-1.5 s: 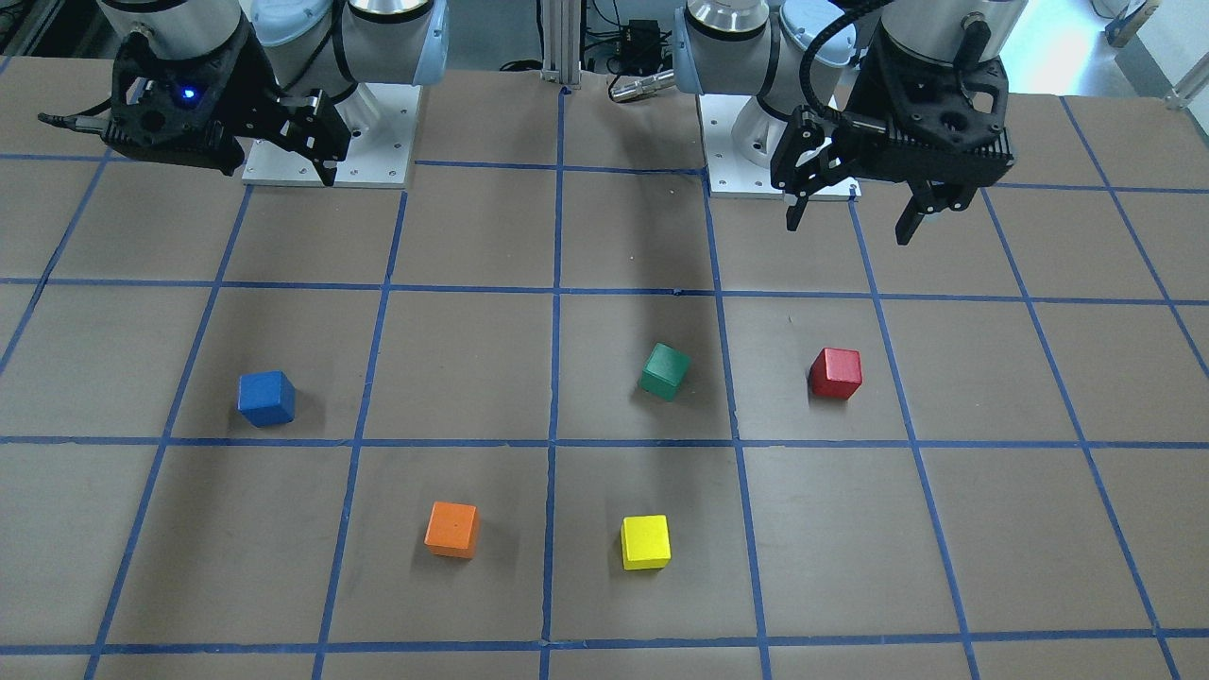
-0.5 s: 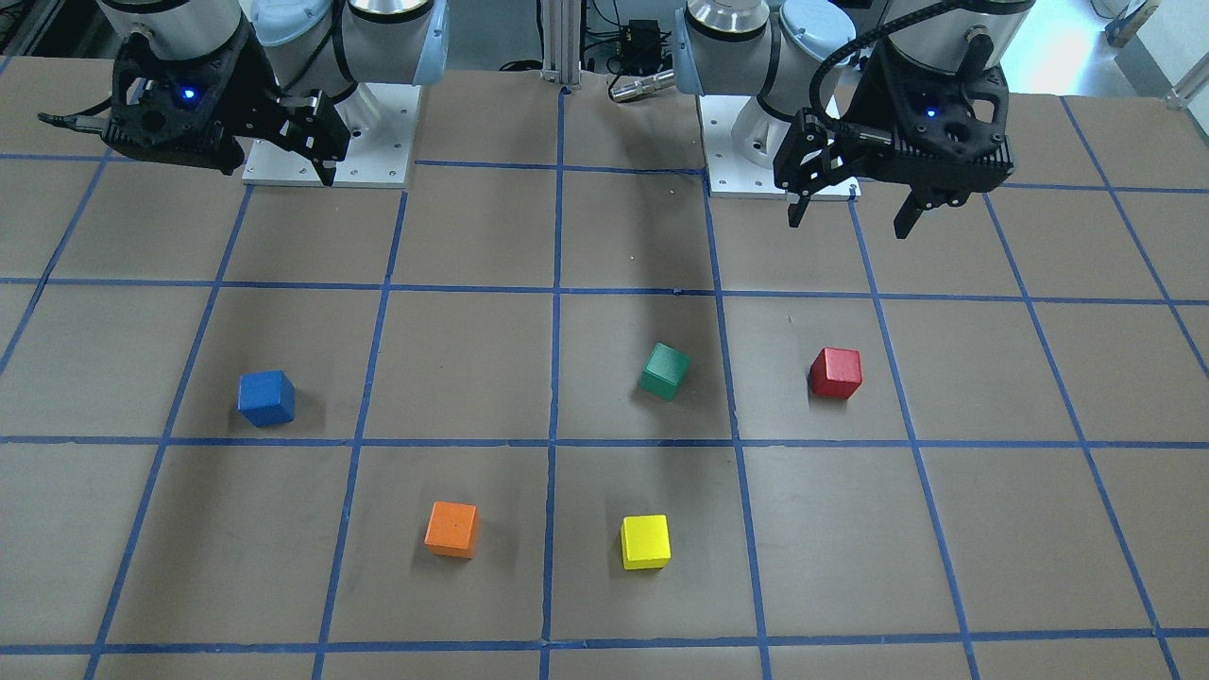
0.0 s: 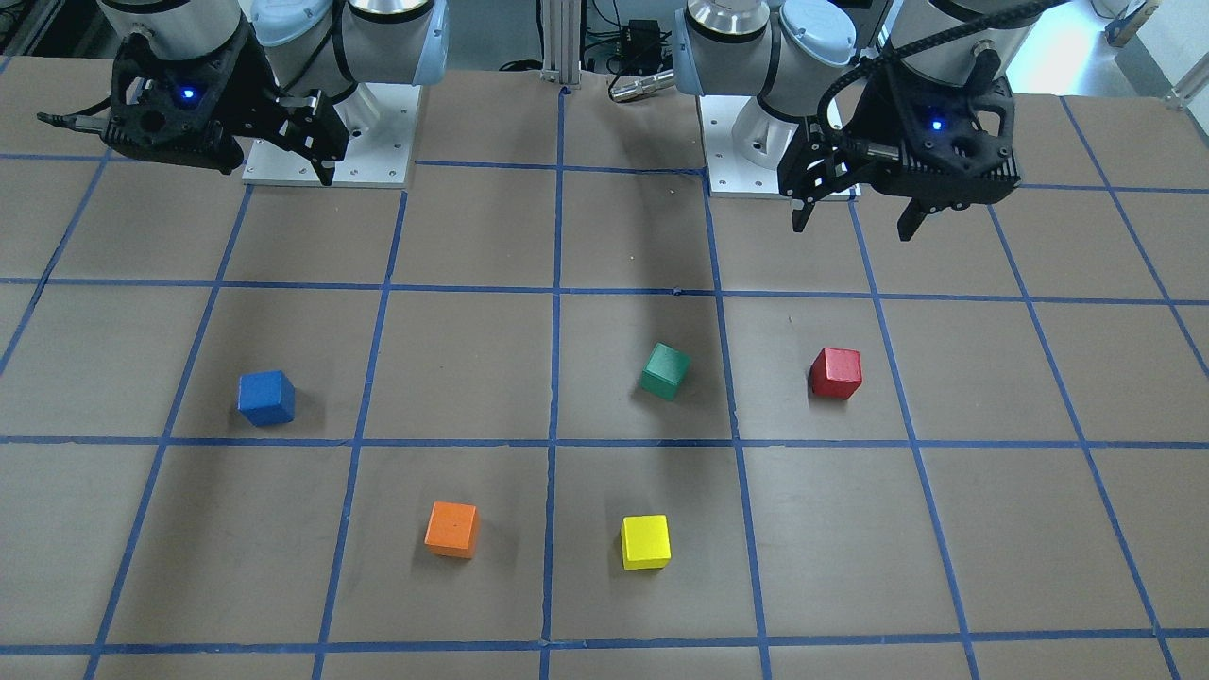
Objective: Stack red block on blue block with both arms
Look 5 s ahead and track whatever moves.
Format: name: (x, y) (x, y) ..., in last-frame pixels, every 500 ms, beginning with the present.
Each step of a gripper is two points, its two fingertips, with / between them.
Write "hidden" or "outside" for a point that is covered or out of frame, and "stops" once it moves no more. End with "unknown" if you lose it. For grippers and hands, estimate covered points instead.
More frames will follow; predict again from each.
red block: (835, 372) (835, 372) (835, 372) (835, 372) (835, 372) (835, 372) (820, 388) (802, 408) (747, 417) (616, 403) (561, 438)
robot's left gripper: (896, 235)/(800, 227) (898, 238)/(801, 233) (926, 275)/(837, 273) (939, 342)/(863, 334) (895, 372)/(828, 362) (877, 376)/(814, 365) (862, 379)/(807, 369) (850, 402)/(812, 395) (765, 422)/(722, 417) (628, 414)/(587, 412) (581, 438)/(542, 438)

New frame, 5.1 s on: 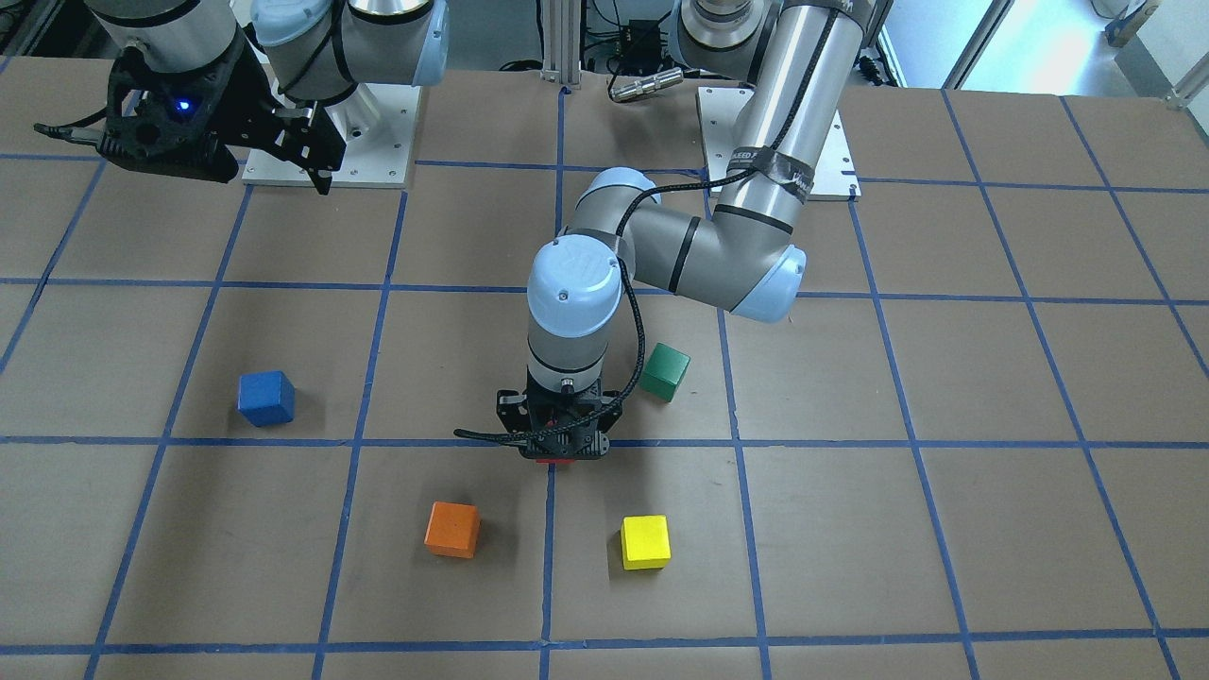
red block: (553, 444) (553, 444) (553, 444) (553, 444) (553, 444) (553, 444) (553, 444) (553, 444) (554, 444) (511, 427) (414, 387)
robot's left gripper: (578, 440)/(538, 441) (594, 444)/(536, 443) (661, 437)/(584, 430) (802, 370)/(714, 355) (877, 258)/(783, 247) stops
robot's right gripper: (325, 188)/(234, 177) (331, 231)/(242, 220) (332, 267)/(244, 258) (391, 339)/(303, 334) (504, 400)/(422, 399) (557, 420)/(482, 424) (576, 425)/(505, 432) (591, 429)/(523, 437) (580, 434)/(536, 439) (572, 431)/(530, 436) (462, 390)/(414, 392)

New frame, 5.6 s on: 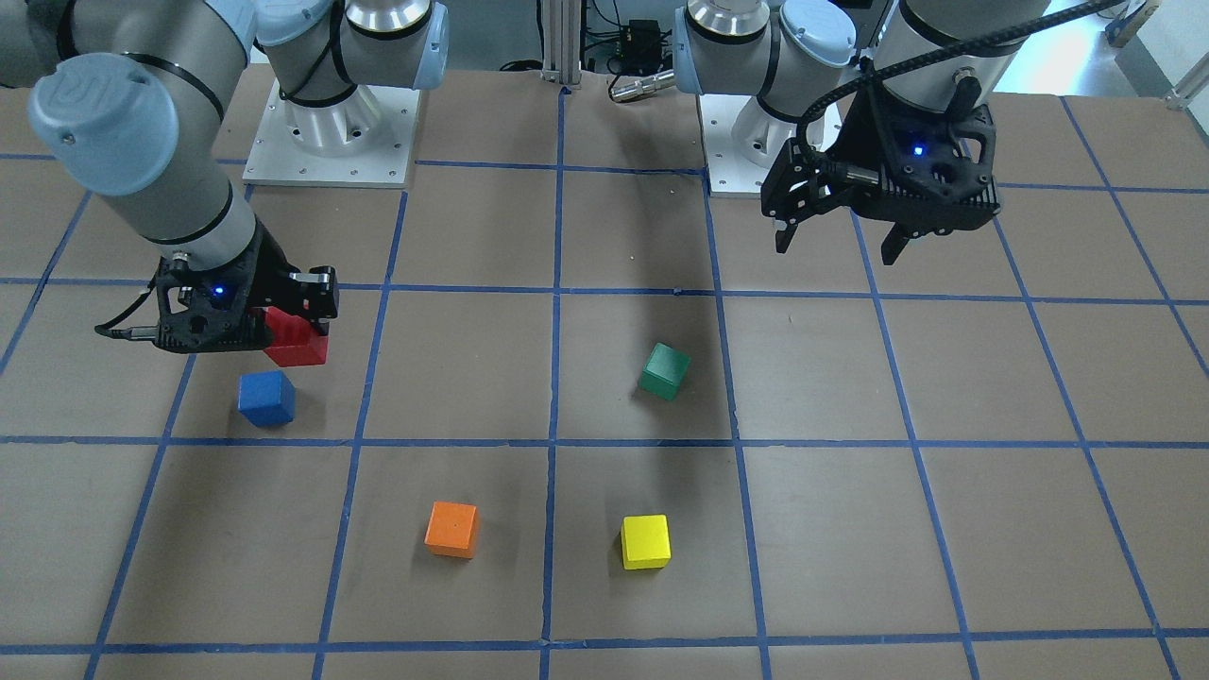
red block: (295, 336) (267, 352) (249, 361) (247, 368) (249, 375) stops
robot's right gripper: (324, 328)/(276, 331) (291, 344)/(246, 350) (273, 351)/(229, 359) (271, 355)/(228, 362) (274, 365)/(232, 373) (277, 367)/(235, 374) (275, 371)/(232, 379) (280, 369)/(222, 379) (274, 367)/(199, 379) (233, 325)/(148, 333) (285, 249)/(192, 260)

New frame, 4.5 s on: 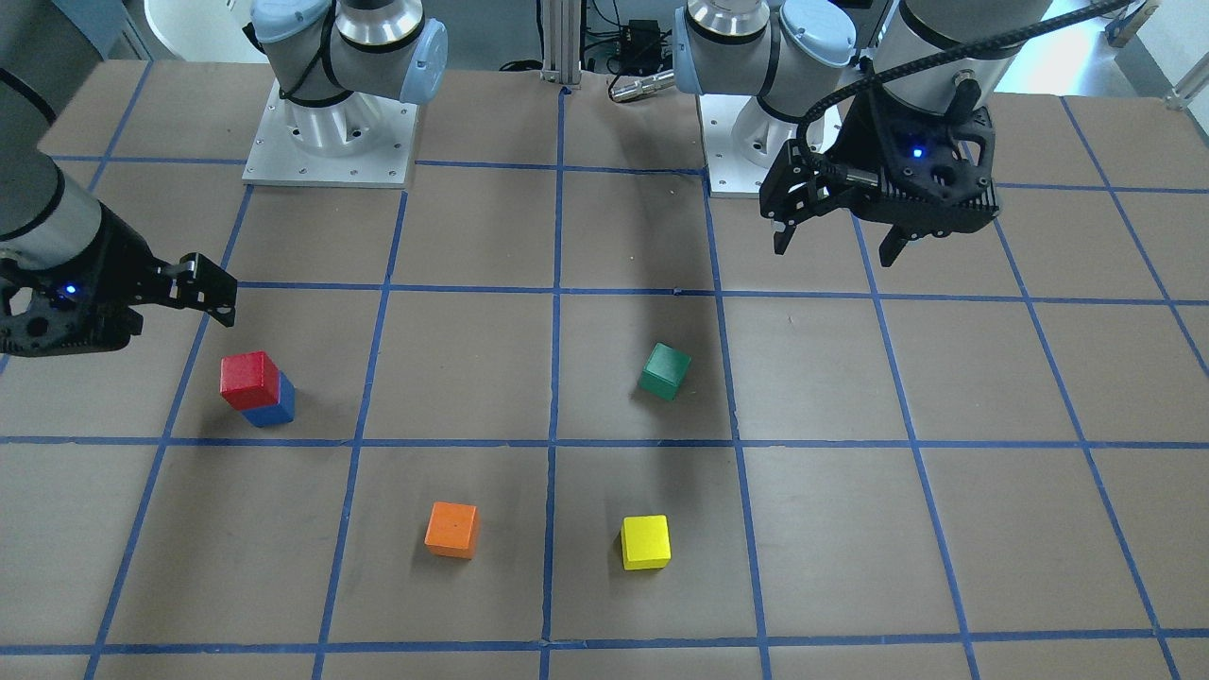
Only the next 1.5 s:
robot's right gripper: (233, 320)/(147, 328) (289, 248)/(196, 258) (317, 240)/(224, 252) (334, 231)/(242, 234)

